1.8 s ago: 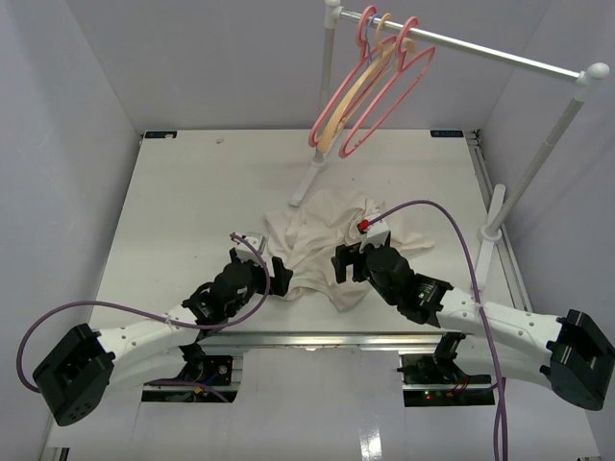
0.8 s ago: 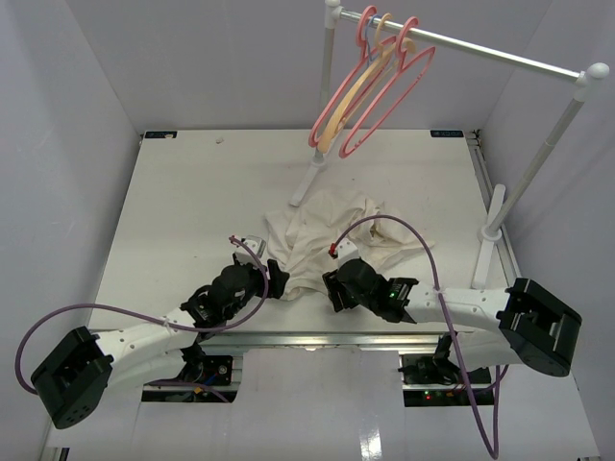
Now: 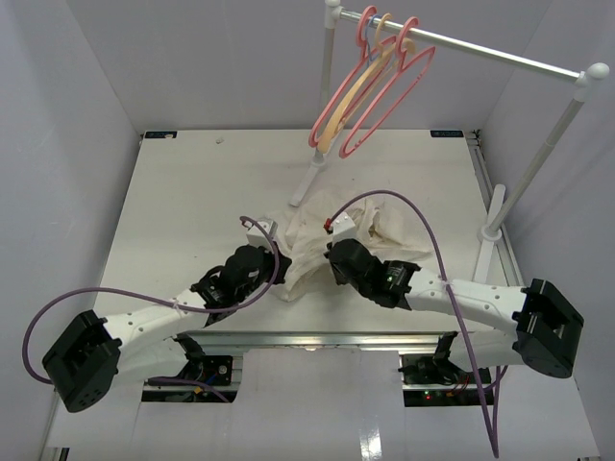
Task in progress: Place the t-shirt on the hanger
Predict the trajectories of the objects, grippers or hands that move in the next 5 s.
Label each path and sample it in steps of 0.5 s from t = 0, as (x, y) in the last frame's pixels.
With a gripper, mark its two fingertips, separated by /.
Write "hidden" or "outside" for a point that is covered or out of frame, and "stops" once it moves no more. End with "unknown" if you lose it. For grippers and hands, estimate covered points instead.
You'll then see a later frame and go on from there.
robot's left gripper: (290, 259)/(290, 259) (279, 246)/(290, 247) (282, 267)/(299, 270) (282, 269)/(282, 269) (266, 222)/(266, 222) (275, 256)/(275, 256) (277, 251)/(277, 251) (280, 249)/(280, 249) (282, 249)/(282, 249) (275, 251)/(282, 253) (265, 228)/(284, 227)
robot's right gripper: (335, 261)/(336, 261) (332, 236)/(332, 236) (327, 236)/(328, 236) (328, 241)/(329, 241) (342, 231)/(343, 231) (343, 252)/(344, 252) (335, 246)/(346, 244) (318, 247)/(338, 239) (329, 248)/(347, 241) (342, 241)/(342, 241) (330, 243)/(330, 243)

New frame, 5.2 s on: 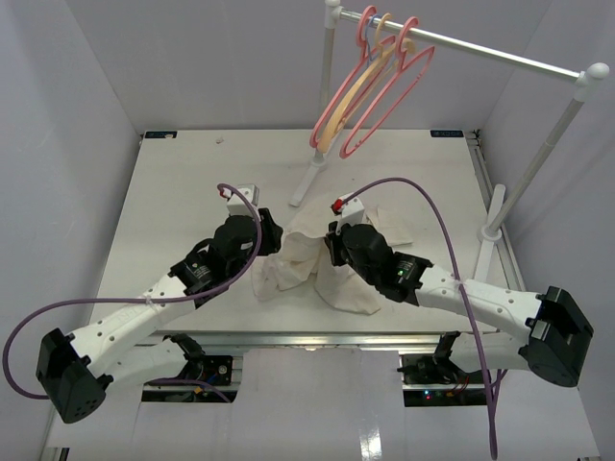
robot's left gripper: (267, 229)/(281, 229) (267, 253)/(280, 253) (271, 252)/(287, 252) (256, 252)/(272, 251) (256, 246)/(273, 245) (263, 249)/(281, 249) (265, 248)/(281, 248) (269, 248)/(280, 248) (272, 247)/(272, 247) (271, 249)/(271, 249) (272, 263)/(272, 263)
robot's right gripper: (327, 239)/(327, 238) (324, 239)/(324, 239) (323, 239)/(323, 239) (328, 240)/(328, 240) (328, 240)/(328, 240) (327, 241)/(328, 241) (330, 244)/(330, 243) (333, 244)/(333, 243) (334, 245)/(335, 245) (333, 239)/(335, 238) (324, 229)/(347, 223)

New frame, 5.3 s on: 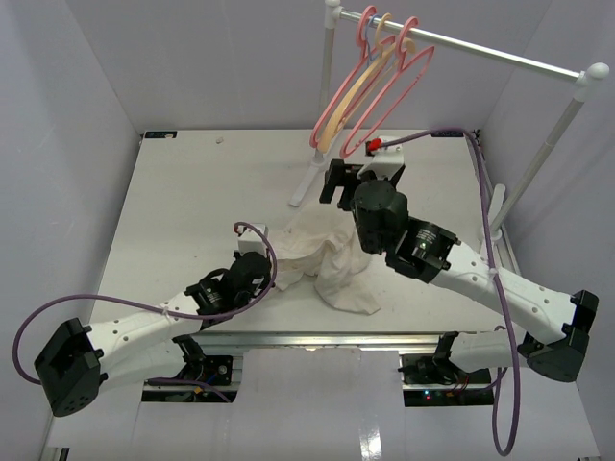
pink plastic hanger: (391, 91) (391, 91) (392, 91) (394, 91) (396, 91) (401, 89) (414, 90) (413, 147) (389, 195) (357, 234) (343, 255)
robot's left gripper: (269, 263)/(269, 263) (271, 264)/(271, 264) (271, 263)/(271, 263) (271, 264)/(271, 264) (271, 265)/(271, 265) (271, 265)/(271, 265) (269, 265)/(269, 265) (269, 267)/(269, 267) (275, 254)/(275, 254) (269, 245)/(269, 245) (268, 242)/(268, 242)
robot's right gripper: (329, 172)/(367, 173) (351, 119)/(387, 129) (358, 112)/(391, 121) (372, 118)/(396, 124) (385, 114)/(401, 116) (397, 111)/(398, 111) (411, 109)/(412, 109) (424, 155)/(425, 155) (401, 233)/(403, 232) (388, 250)/(389, 249) (375, 269)/(376, 268)

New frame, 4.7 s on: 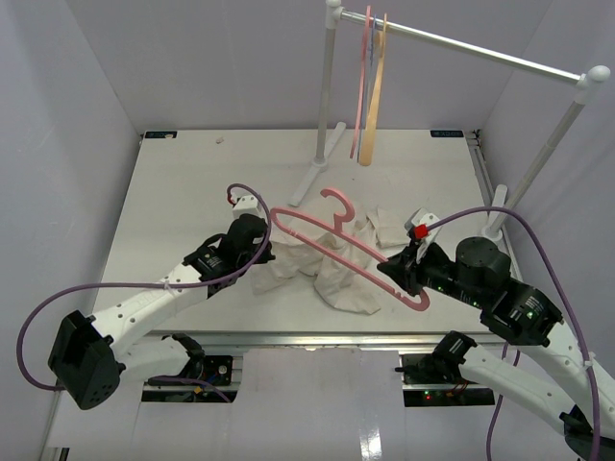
white t-shirt: (332, 252) (332, 251) (332, 251) (332, 251) (332, 250) (332, 249) (331, 248) (332, 243) stops
pink plastic hanger: (347, 250) (347, 257) (355, 261) (357, 259) (357, 262) (345, 261) (332, 260) (318, 229) (304, 216) (311, 222) (318, 233)
robot's left gripper: (269, 244)/(269, 244) (267, 238)/(267, 238) (265, 234)/(265, 234) (265, 232)/(265, 232) (265, 229)/(265, 229) (267, 228)/(267, 228) (271, 220)/(271, 220) (282, 205)/(282, 205) (298, 211)/(298, 211) (292, 225)/(309, 237) (260, 176)/(277, 200)
robot's right gripper: (378, 263)/(378, 262) (377, 270)/(378, 268) (387, 277)/(387, 276) (390, 272)/(391, 271) (391, 277)/(392, 276) (376, 271)/(377, 269) (365, 275)/(365, 273) (344, 242)/(345, 241) (332, 233)/(332, 232) (343, 241)/(344, 241) (353, 255)/(354, 254)

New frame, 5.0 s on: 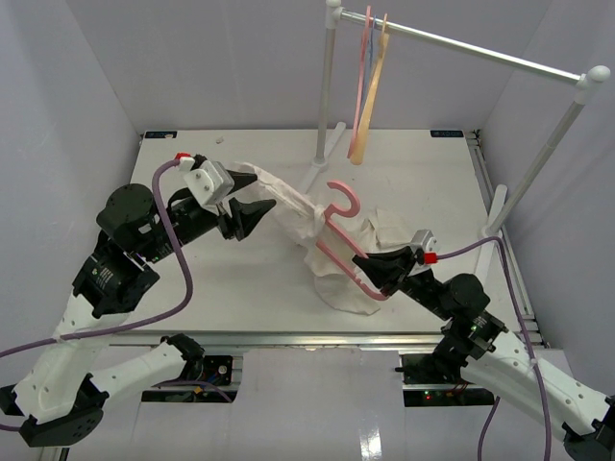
white t-shirt: (330, 239) (326, 249) (318, 251) (309, 258) (295, 265) (273, 270) (272, 272) (272, 275) (273, 273) (284, 269) (289, 264)
pink plastic hanger: (318, 233) (316, 250) (311, 253) (300, 256) (288, 251) (277, 232) (275, 232) (273, 237) (271, 239) (272, 249) (281, 245)
robot's left gripper: (260, 176)/(277, 199) (290, 199)/(296, 229) (301, 225)/(300, 256) (298, 240)/(298, 257) (275, 235)/(282, 250) (262, 219)/(275, 226) (261, 221)/(274, 227) (262, 226)/(274, 232) (259, 227)/(272, 235) (257, 242)/(268, 253) (264, 241)/(274, 252)
robot's right gripper: (353, 255)/(354, 254) (355, 270)/(355, 269) (353, 273)/(353, 272) (345, 269)/(348, 262) (378, 237)/(392, 227) (347, 247)/(360, 242) (316, 256)/(329, 253) (305, 251)/(318, 248) (311, 248)/(311, 248) (375, 218)/(375, 218) (371, 208)/(371, 208)

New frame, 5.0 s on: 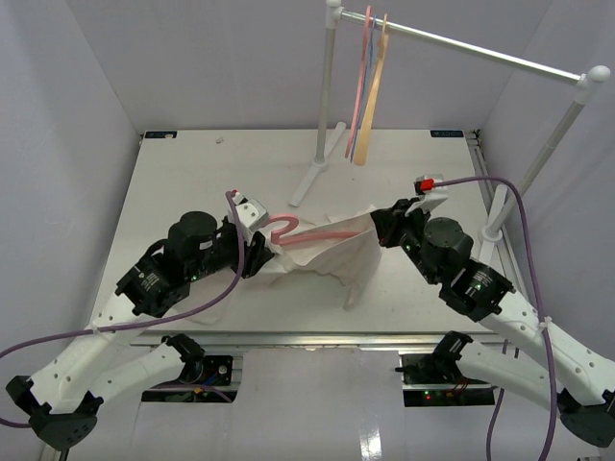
white t-shirt: (288, 264) (298, 268) (307, 275) (309, 275) (306, 268) (304, 265) (316, 263) (326, 263) (332, 264) (331, 260) (336, 261)
pink plastic hanger: (281, 245) (293, 254) (301, 267) (307, 267) (311, 258) (318, 256) (334, 256) (347, 256) (353, 257) (353, 253) (358, 251)
robot's left gripper: (263, 242)/(273, 252) (284, 247)/(292, 259) (294, 262)/(299, 275) (299, 265)/(304, 276) (297, 243)/(303, 255) (282, 230)/(294, 248) (254, 204)/(274, 224) (226, 223)/(250, 238) (256, 218)/(256, 218) (234, 208)/(234, 208) (223, 210)/(245, 218)
robot's right gripper: (373, 210)/(373, 210) (334, 250)/(344, 241) (329, 252)/(342, 231) (292, 244)/(295, 235) (309, 232)/(310, 231) (330, 234)/(330, 233) (347, 236)/(348, 235) (362, 227)/(363, 226) (369, 231)/(370, 230) (375, 226)/(376, 225) (376, 221)/(377, 220)

